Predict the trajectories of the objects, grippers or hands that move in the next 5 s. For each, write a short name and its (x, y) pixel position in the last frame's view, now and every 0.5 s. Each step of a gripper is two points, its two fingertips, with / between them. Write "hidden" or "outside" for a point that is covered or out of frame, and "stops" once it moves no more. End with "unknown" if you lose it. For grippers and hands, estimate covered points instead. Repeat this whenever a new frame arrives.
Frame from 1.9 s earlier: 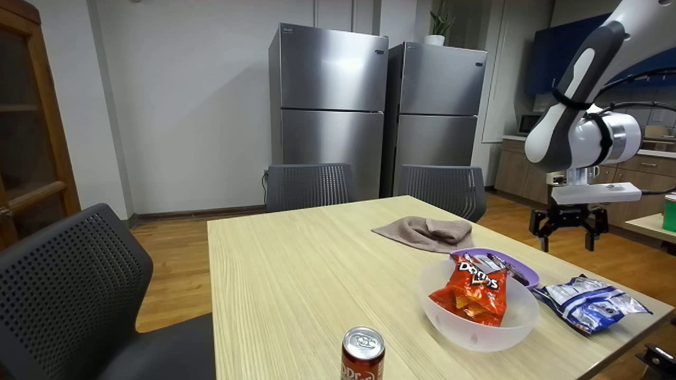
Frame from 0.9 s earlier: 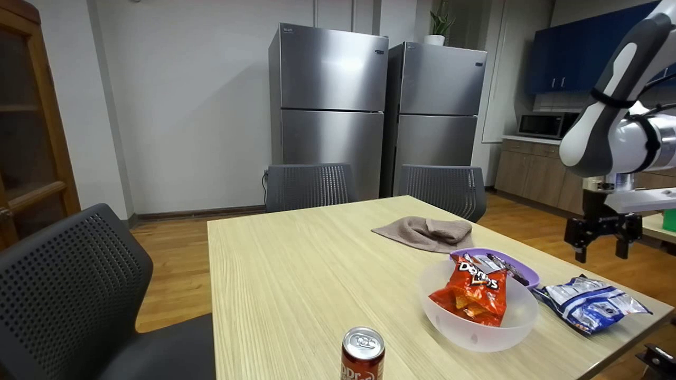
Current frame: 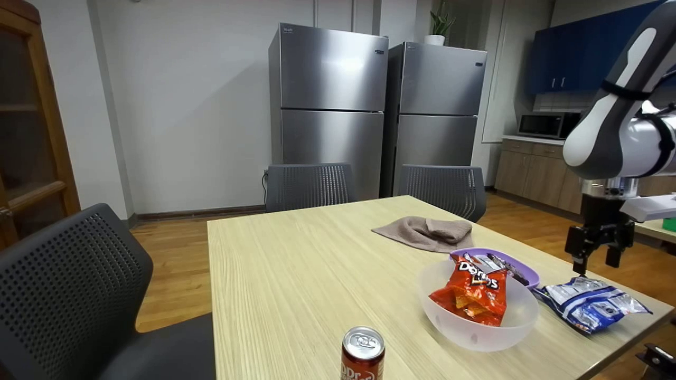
blue and white snack bag: (590, 304) (590, 304) (590, 304) (590, 305) (590, 306) (590, 304) (588, 296) (587, 288) (583, 268) (565, 249) (540, 239)
gripper: (610, 265)/(582, 273) (606, 273)/(579, 278) (620, 283)/(593, 286) (614, 290)/(587, 293) (611, 295)/(585, 296) (600, 299)/(590, 299) (594, 299)/(593, 299) (591, 284)/(590, 284) (588, 261)/(587, 261) (570, 241)/(569, 241) (544, 231)/(544, 232)

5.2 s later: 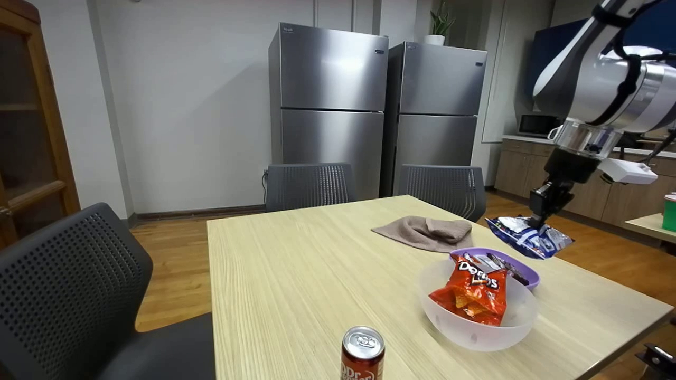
blue and white snack bag: (529, 236) (515, 243) (502, 250) (495, 264) (487, 276) (489, 285) (489, 290) stops
gripper: (534, 229)/(533, 229) (513, 227)/(513, 227) (504, 238)/(504, 239) (494, 247)/(494, 248) (485, 260)/(485, 260) (487, 268)/(487, 268) (488, 269)/(487, 271) (489, 259)/(486, 270) (503, 248)/(498, 262) (529, 235)/(520, 248) (558, 216)/(539, 229)

